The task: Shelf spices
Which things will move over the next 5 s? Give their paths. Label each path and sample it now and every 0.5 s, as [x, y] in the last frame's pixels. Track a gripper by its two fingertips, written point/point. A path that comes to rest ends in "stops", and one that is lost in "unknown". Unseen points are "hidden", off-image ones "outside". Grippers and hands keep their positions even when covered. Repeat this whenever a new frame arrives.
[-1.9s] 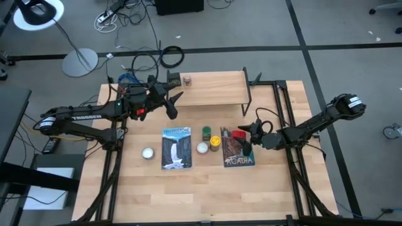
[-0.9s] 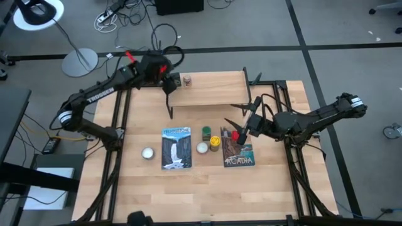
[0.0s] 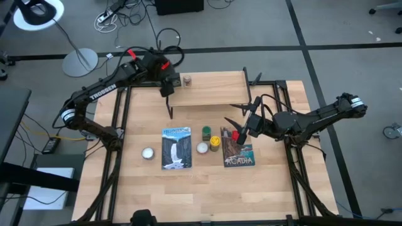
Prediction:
black spice tin: [175, 80] [175, 80] [175, 80] [174, 80] [174, 104] [180, 137] [177, 137] stops
robot's left gripper: [169, 69]/[174, 81] [170, 72]/[174, 83] [172, 78]/[174, 85] [171, 79]/[172, 84] [170, 104]/[171, 109] [178, 135]/[178, 140] [171, 138]/[172, 142] [172, 133]/[175, 143] [175, 127]/[179, 140] [178, 100]/[185, 115] [158, 91]/[167, 105]
robot's right gripper: [225, 117]/[230, 105] [225, 118]/[230, 105] [225, 118]/[230, 105] [225, 118]/[230, 106] [225, 118]/[230, 106] [225, 117]/[230, 106] [225, 117]/[230, 106] [225, 117]/[229, 107] [225, 117]/[229, 107] [218, 111]/[226, 98] [212, 97]/[222, 86]

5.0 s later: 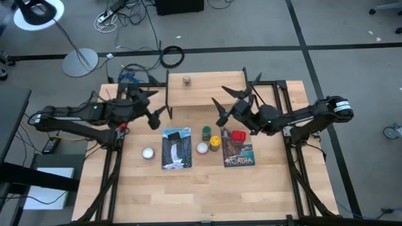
robot's left gripper: [158, 91]/[167, 105] [150, 96]/[159, 107] stops
robot's right gripper: [212, 97]/[222, 86] [203, 90]/[209, 79] [187, 84]/[193, 75] [183, 85]/[189, 76] [184, 82]/[191, 74] [184, 82]/[190, 74] [184, 82]/[190, 74] [184, 81]/[190, 74] [183, 82]/[189, 74] [183, 82]/[188, 75] [185, 80]/[187, 77]

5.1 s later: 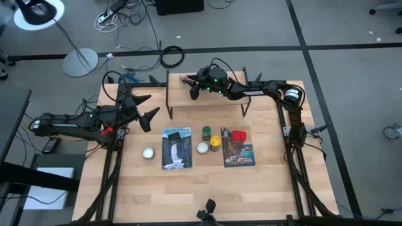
robot's right gripper: [185, 80]/[187, 77] [182, 85]/[184, 81] [180, 79]/[187, 71] [180, 80]/[186, 72] [181, 80]/[187, 72] [175, 64]/[181, 54] [181, 68]/[187, 59] [178, 79]/[182, 70] [180, 81]/[183, 72] stops

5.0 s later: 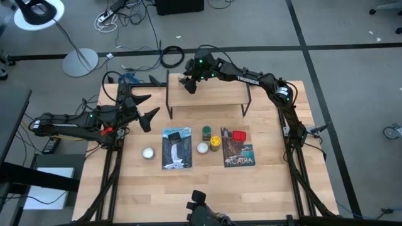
small clear spice jar: [182, 80] [180, 83] [175, 88] [177, 85] [180, 117] [179, 154] [174, 155] [172, 154] stops
robot's right gripper: [180, 81]/[183, 75] [178, 85]/[180, 80] [173, 89]/[175, 83] [172, 80]/[173, 74] [185, 122]/[183, 115] [178, 158]/[177, 151] [174, 160]/[172, 151] [171, 158]/[169, 144] [209, 114]/[213, 96] [251, 104]/[257, 88] [241, 110]/[245, 97]

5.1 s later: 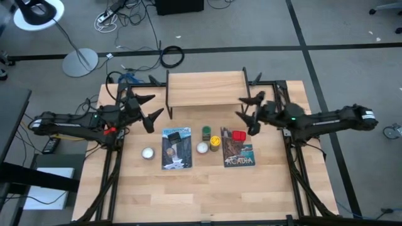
robot's left gripper: [156, 96]/[164, 109] [160, 97]/[168, 110] [139, 93]/[148, 106] [144, 100]/[151, 114] [148, 105]/[154, 118] [153, 111]/[159, 123] [153, 111]/[159, 123] [156, 115]/[161, 127] [167, 120]/[170, 133] [170, 143]/[171, 157] [170, 147]/[173, 161]
robot's right gripper: [236, 111]/[239, 99] [222, 115]/[223, 103] [238, 112]/[240, 99] [253, 112]/[255, 100] [264, 114]/[266, 102] stops

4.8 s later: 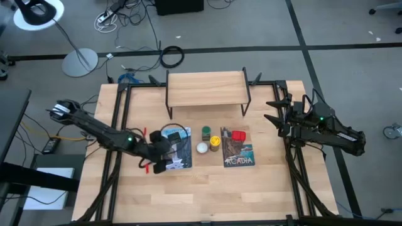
small clear spice jar: [171, 153] hidden hidden hidden hidden [177, 73] [178, 75] [178, 77] stops
robot's left gripper: [170, 146]/[172, 160] [173, 149]/[175, 162] [174, 153]/[175, 159] [183, 123]/[187, 128] [169, 72]/[176, 73] [174, 69]/[181, 70] [175, 72]/[181, 72] [175, 75]/[182, 75] [177, 75]/[183, 74] [174, 77]/[183, 77] [174, 75]/[183, 76]

